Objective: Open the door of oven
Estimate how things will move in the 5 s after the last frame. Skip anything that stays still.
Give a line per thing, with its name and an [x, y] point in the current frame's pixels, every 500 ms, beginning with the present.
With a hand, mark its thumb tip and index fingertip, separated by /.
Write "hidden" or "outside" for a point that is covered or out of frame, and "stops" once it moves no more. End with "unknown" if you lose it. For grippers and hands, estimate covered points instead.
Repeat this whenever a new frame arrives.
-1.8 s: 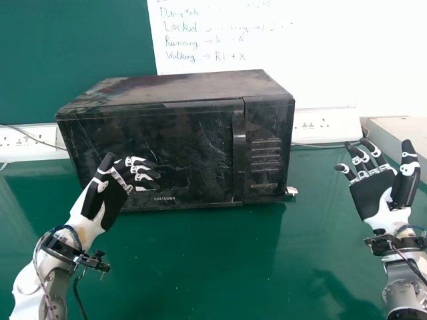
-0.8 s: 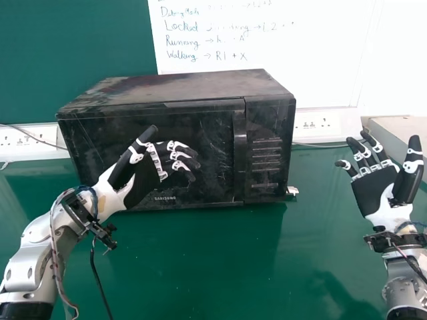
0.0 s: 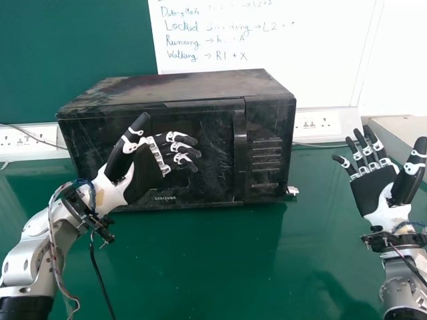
black microwave oven door: [158, 157] [158, 157] [158, 157] [158, 157] [158, 157] [158, 157] [158, 157] [161, 155] [165, 154] [169, 153] [171, 152]
left robot hand: [147, 113]/[197, 142] [149, 94]/[204, 124] [161, 97]/[212, 113] [178, 106]/[227, 127] [192, 112]/[230, 136] [199, 113]/[227, 137] [207, 112]/[231, 136] [216, 110]/[238, 135] [221, 107]/[242, 133] [226, 102]/[245, 133] [223, 103]/[247, 133]
right robot hand: [423, 138]/[365, 126] [422, 138]/[365, 125] [422, 139]/[364, 125] [418, 140]/[361, 125] [417, 139]/[361, 124] [415, 138]/[361, 125] [414, 140]/[359, 126] stops

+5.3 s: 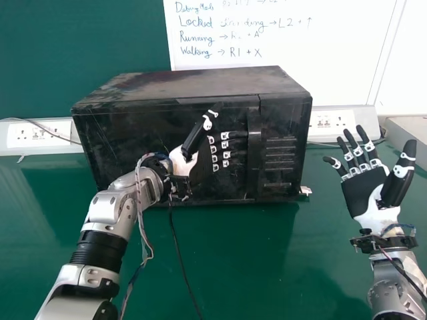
black microwave oven door: [171, 152] [167, 154] [167, 155] [167, 157] [167, 158] [165, 161] [163, 166] [160, 171] [158, 173] [157, 175] [159, 177]
left robot hand: [221, 104]/[248, 134] [224, 103]/[246, 135] [238, 110]/[255, 140] [247, 117]/[264, 148] [250, 119]/[266, 149] [244, 119]/[266, 149] [234, 129]/[265, 157] [224, 139]/[261, 167] [199, 138]/[243, 164] [190, 143]/[237, 171] [187, 147]/[240, 177]
right robot hand: [412, 140]/[358, 126] [413, 140]/[359, 125] [413, 140]/[357, 126] [413, 140]/[355, 127] [411, 140]/[353, 129] [409, 139]/[353, 128] [407, 139]/[353, 129] [404, 139]/[353, 129] [403, 141]/[352, 131] stops

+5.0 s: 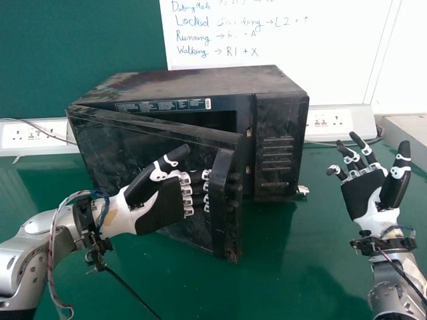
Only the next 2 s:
black microwave oven door: [159, 177] [156, 182] [153, 186] [145, 191] [139, 195]
left robot hand: [187, 147]/[240, 177] [169, 154]/[228, 188] [152, 160]/[219, 197] [123, 176]/[200, 213] [97, 191]/[185, 224]

